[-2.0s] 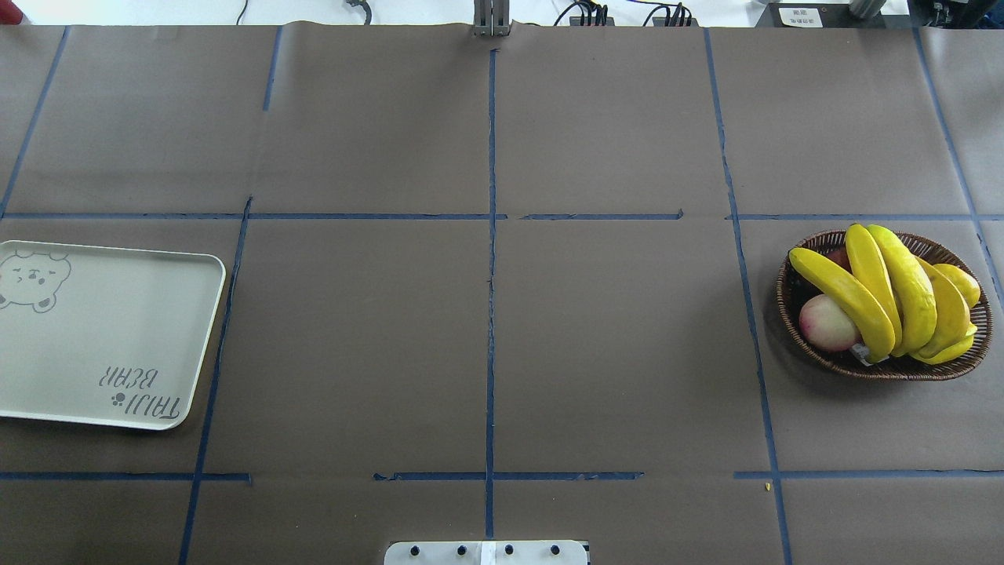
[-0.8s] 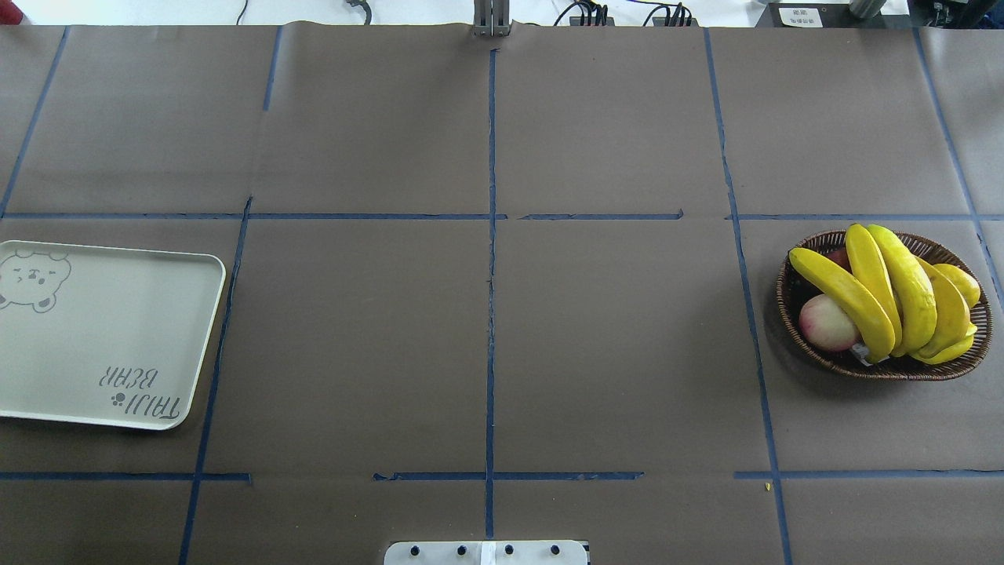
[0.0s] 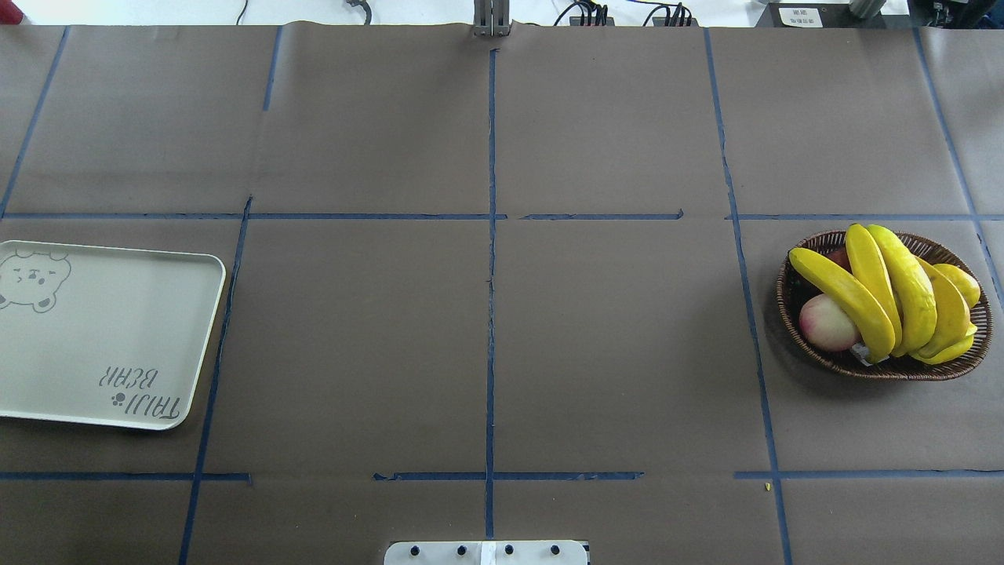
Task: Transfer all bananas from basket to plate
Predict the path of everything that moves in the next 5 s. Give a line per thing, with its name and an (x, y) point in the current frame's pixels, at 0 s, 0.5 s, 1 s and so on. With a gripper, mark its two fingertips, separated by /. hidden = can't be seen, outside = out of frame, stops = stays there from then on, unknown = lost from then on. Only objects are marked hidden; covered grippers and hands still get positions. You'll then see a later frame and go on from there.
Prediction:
robot's right gripper: outside outside outside (952, 142)/outside (873, 190)/(940, 169) (841, 259)/(899, 237) (827, 304)/(880, 278) (832, 313)/(877, 290) (831, 318)/(872, 296) (834, 315)/(871, 295) (851, 312)/(872, 301)

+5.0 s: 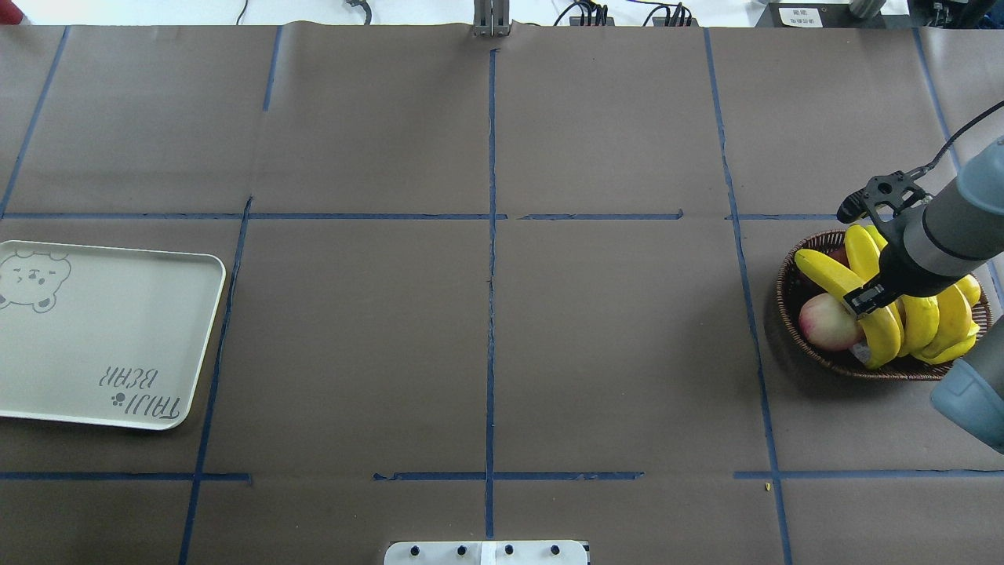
smooth yellow banana: (858, 301) (890, 269) (792, 228) (651, 222) (572, 242) (531, 268) (495, 293) (492, 304) (489, 314) (491, 320) (471, 314)
robot's left gripper: outside outside outside outside/(39, 166) (208, 195)/(242, 152) (382, 225)/(414, 172) (425, 236)/(459, 186) (469, 267)/(503, 221) (487, 281)/(520, 239) (499, 273)/(513, 255) (492, 268)/(506, 250)
robot's right gripper: (853, 312)/(874, 301) (889, 278)/(912, 268) (795, 230)/(819, 231) (628, 219)/(650, 227) (546, 242)/(566, 252) (508, 270)/(529, 278) (489, 301)/(510, 308) (484, 312)/(505, 319) (482, 314)/(504, 321) (484, 314)/(506, 321) (477, 307)/(528, 323)

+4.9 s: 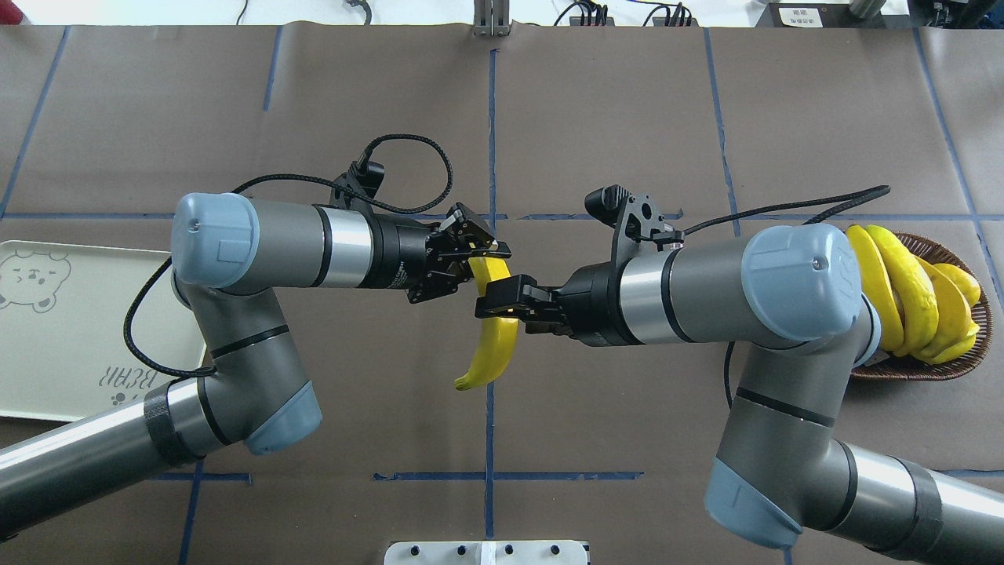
smooth yellow banana: (493, 320) (381, 289) (243, 284) (51, 332) (37, 328) stops
robot's left gripper: (493, 269)/(507, 251) (453, 245)/(465, 229) (248, 237)/(263, 227) (67, 297)/(84, 292) (43, 294)/(61, 292) (26, 283)/(55, 278) outside/(30, 234) outside/(27, 186) outside/(38, 178) stops
robot's right gripper: (479, 309)/(521, 322) (478, 298)/(536, 317) (553, 234)/(609, 258) (667, 227)/(726, 237) (720, 245)/(781, 245) (727, 247)/(788, 247) (773, 259)/(833, 251) (872, 287)/(932, 271) (915, 322)/(961, 308) (919, 328)/(959, 314) (906, 317)/(944, 305)

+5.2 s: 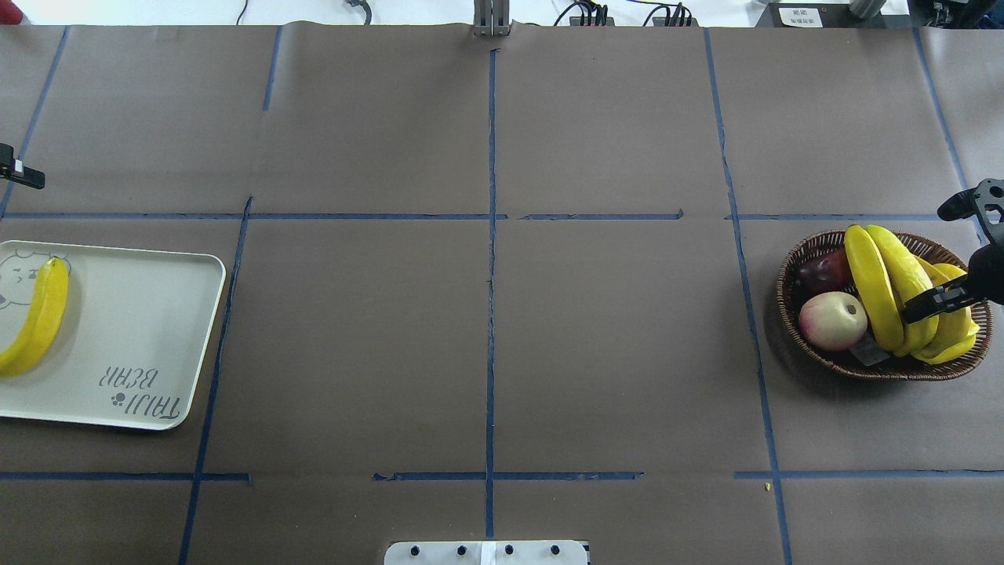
bright yellow banana: (907, 287) (906, 287) (904, 283) (930, 251) (874, 209) (734, 197) (569, 212) (501, 249) (489, 263) (486, 269) (478, 280)
robot's left gripper: outside/(42, 184) (4, 210)/(48, 188) (5, 212)/(49, 190) (5, 212)/(49, 190) (11, 209)/(54, 187) (93, 198)/(138, 175) (260, 193)/(297, 151) (400, 213)/(436, 160) (463, 241)/(503, 188) (485, 261)/(517, 222) (484, 255)/(500, 238)
robot's right gripper: (904, 316)/(943, 304) (903, 316)/(940, 304) (905, 309)/(926, 302) (933, 279)/(954, 273) (908, 234)/(927, 232) (708, 207)/(730, 212) (546, 235)/(569, 243) (480, 283)/(502, 290) (470, 294)/(492, 301) stops

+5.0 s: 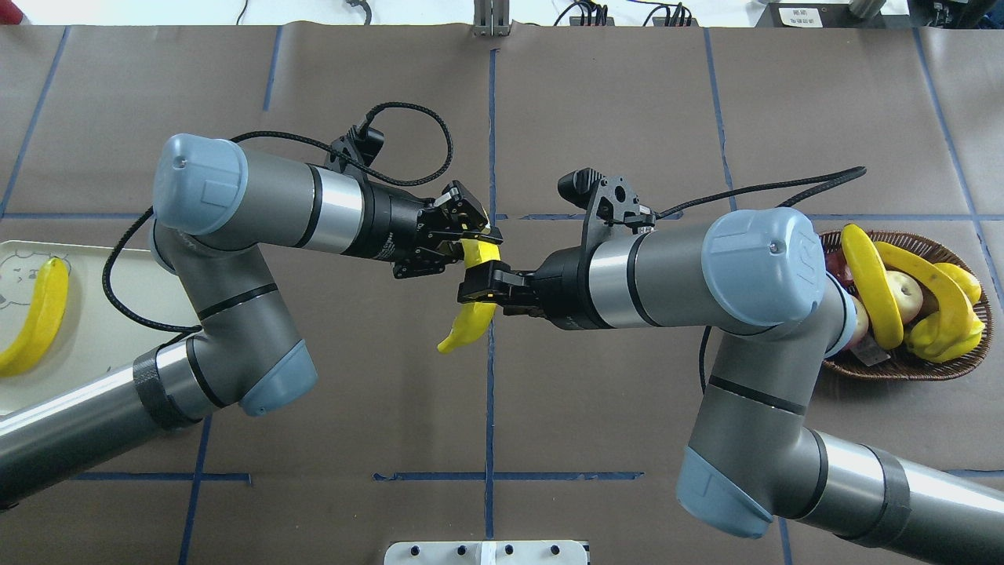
bright yellow banana: (477, 281) (386, 239) (229, 274) (93, 313) (77, 322) (69, 326) stops
curved golden banana: (937, 297) (937, 297) (937, 297) (937, 297) (937, 297) (937, 297) (937, 297) (937, 297) (937, 297) (935, 297) (950, 262)
robot's left gripper: (483, 254)/(499, 237) (407, 216)/(422, 199) (217, 256)/(232, 247) (100, 299)/(119, 295) (59, 305)/(92, 302) (41, 300)/(94, 296) (48, 297)/(100, 292) (53, 294)/(106, 290) (58, 291)/(110, 287) stops
robot's right gripper: (462, 294)/(500, 304) (470, 280)/(531, 298) (604, 243)/(660, 253) (747, 243)/(802, 237) (842, 246)/(897, 230) (905, 253)/(958, 238) (979, 281)/outside (952, 305)/(998, 303) (937, 318)/(983, 314) (934, 319)/(971, 315) (941, 313)/(962, 310)

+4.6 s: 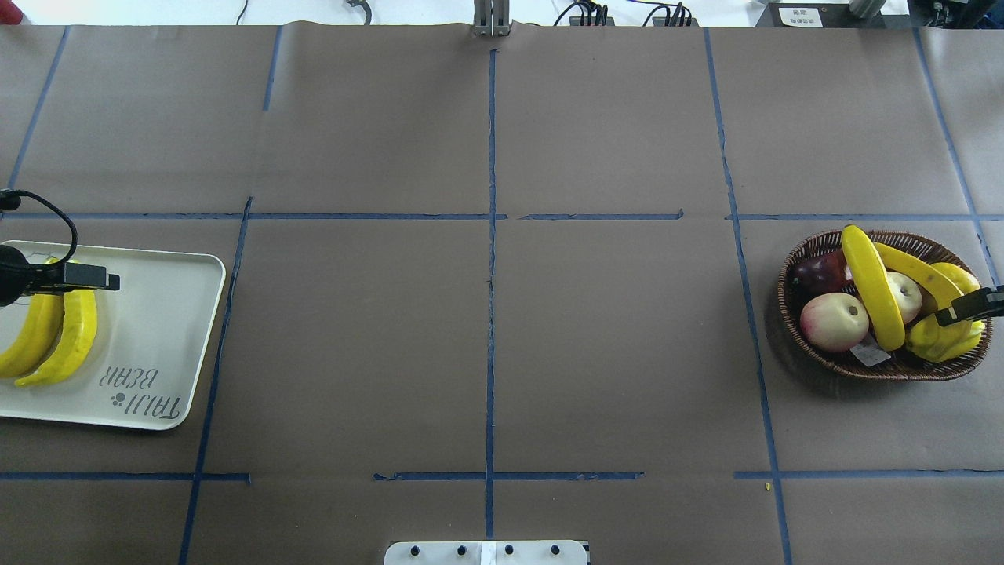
curved golden banana: (935, 297) (955, 251) (975, 206) (956, 163) (776, 135) (608, 180) (515, 233) (489, 245) stops
robot's left gripper: (64, 288)/(115, 284) (64, 288)/(116, 283) (68, 286)/(120, 280) (96, 271)/(145, 260) (169, 243)/(211, 216) (277, 195)/(309, 142) (391, 197)/(423, 136) (435, 232)/(470, 174) (457, 236)/(492, 181) (472, 222)/(496, 187) (477, 209)/(490, 191)
robot's right gripper: (936, 319)/(965, 315) (953, 306)/(972, 303) outside (993, 190)/outside (781, 154)/(801, 164) (608, 203)/(630, 212) (506, 264)/(531, 270) (482, 275)/(508, 280) stops

